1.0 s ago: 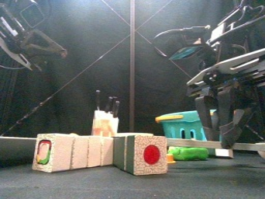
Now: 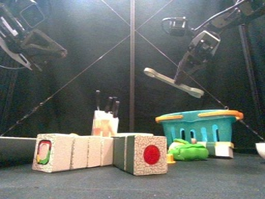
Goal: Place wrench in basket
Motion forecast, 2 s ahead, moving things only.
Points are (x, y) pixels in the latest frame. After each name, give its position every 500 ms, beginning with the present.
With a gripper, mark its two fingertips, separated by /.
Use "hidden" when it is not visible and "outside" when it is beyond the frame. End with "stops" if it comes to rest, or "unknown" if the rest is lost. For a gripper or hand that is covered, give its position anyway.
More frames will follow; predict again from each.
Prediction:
light gray toy wrench: (174, 83) (183, 95) (193, 108) hidden (200, 135)
right gripper: (177, 85)/(175, 83) (186, 97)/(184, 96) (197, 114)/(196, 113) (201, 127)/(199, 126) (202, 135)/(201, 133)

